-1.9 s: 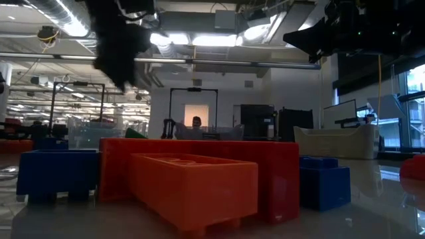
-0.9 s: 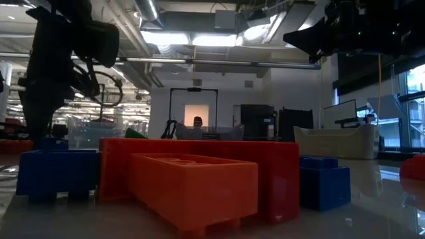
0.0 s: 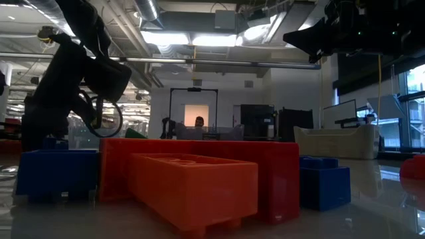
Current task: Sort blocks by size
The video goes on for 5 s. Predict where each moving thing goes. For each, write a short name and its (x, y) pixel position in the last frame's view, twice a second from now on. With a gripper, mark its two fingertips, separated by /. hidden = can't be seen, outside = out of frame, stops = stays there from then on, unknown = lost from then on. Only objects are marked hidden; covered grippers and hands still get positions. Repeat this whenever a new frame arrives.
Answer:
long orange block: (13, 147) (13, 148) (18, 149) (23, 150) (24, 150) (24, 150) (24, 150) (103, 117) (158, 102) (197, 100) (201, 104)
robot's left gripper: (27, 141)/(25, 151) (30, 144)/(26, 153) (30, 141)/(26, 147) (36, 136)/(30, 138) (33, 129)/(24, 135) (30, 143)/(22, 149) (27, 154)/(22, 158) (91, 130)/(90, 130) (187, 88)/(190, 86) (198, 101)/(203, 101) (199, 105)/(205, 104)

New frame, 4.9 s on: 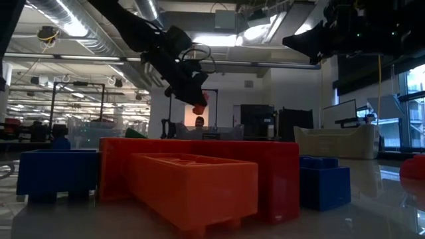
robot's left gripper: (200, 105)/(205, 104) (201, 99)/(209, 97) (197, 68)/(200, 61) (172, 76)/(170, 69) (173, 63)/(172, 58) (171, 76)/(168, 71) (171, 71)/(169, 64) (174, 57)/(174, 49) (174, 63)/(173, 54) (173, 65)/(172, 55) (173, 69)/(171, 60)
robot's right gripper: (282, 41)/(282, 41) (282, 42)/(282, 42) (282, 42)/(282, 42) (266, 28)/(266, 28) (246, 17)/(246, 18) (241, 20)/(238, 25) (267, 102)/(241, 112) (280, 116)/(246, 123) (267, 156)/(232, 145) (256, 181)/(227, 163) (242, 128)/(227, 121)

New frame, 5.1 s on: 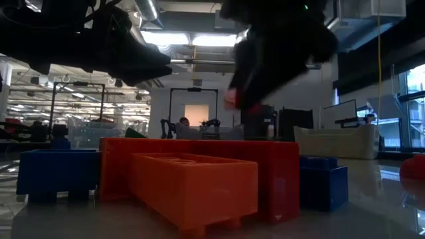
small red block: (240, 101) (229, 70) (226, 83) (222, 96) (221, 117) hidden hidden hidden hidden hidden hidden
robot's left gripper: (172, 72)/(170, 63) (170, 84)/(169, 76) stops
robot's right gripper: (238, 105)/(228, 100) (221, 72)/(227, 71) (212, 94)/(221, 95) (212, 100)/(221, 100) (212, 100)/(223, 101) (216, 90)/(226, 92) (233, 60)/(230, 71) (277, 52)/(251, 75) (230, 109)/(221, 113) (225, 146)/(218, 140) (246, 162)/(233, 149)

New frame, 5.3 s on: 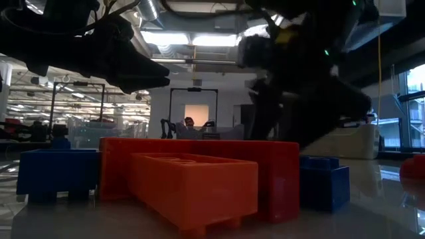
small red block: hidden hidden hidden hidden hidden (224, 80) (229, 79) (226, 104) hidden hidden hidden
robot's right gripper: (269, 163)/(250, 145) (220, 113)/(206, 120) (219, 162)/(201, 159) (216, 170)/(202, 161) (209, 167)/(202, 158) (216, 71)/(217, 72) (220, 80)/(229, 81) (216, 106)/(226, 108) (215, 107)/(226, 110) (205, 90)/(216, 93) (202, 87)/(204, 90)

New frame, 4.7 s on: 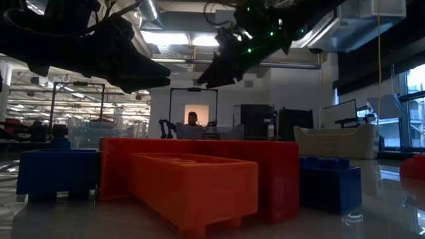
blue block: hidden hidden hidden hidden hidden hidden hidden (166, 129) (202, 84) (216, 96) (219, 111)
robot's right gripper: (199, 80)/(207, 85) (203, 76)/(200, 82) (200, 84)/(196, 95) (158, 138)/(169, 138) (158, 139)/(170, 138) (164, 166)/(175, 157) (168, 164)/(174, 159) (174, 126)/(177, 125) (211, 87)/(214, 86) (220, 97)/(224, 97) (223, 109)/(228, 109)

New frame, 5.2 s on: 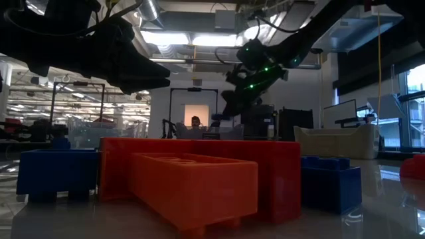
blue studded block: (326, 185) (326, 185) (326, 185) (326, 185) (326, 185) (326, 185) (315, 182) (291, 159) (251, 99) (226, 92) (221, 106)
robot's left gripper: (170, 84)/(170, 76) (170, 84)/(170, 76) (170, 83)/(170, 75) (170, 83)/(170, 75) (186, 65)/(182, 54) (176, 51)/(161, 28) (172, 50)/(155, 26) (172, 51)/(155, 25) (172, 48)/(155, 22) (171, 49)/(154, 24) (174, 45)/(156, 19)
robot's right gripper: (222, 116)/(229, 115) (222, 103)/(230, 103) (227, 64)/(226, 73) (278, 9)/(258, 42) (326, 18)/(299, 60) (319, 134)/(297, 152) (293, 198)/(289, 188) (288, 190)/(286, 181) (257, 88)/(262, 88) (228, 94)/(235, 93) (222, 108)/(228, 109)

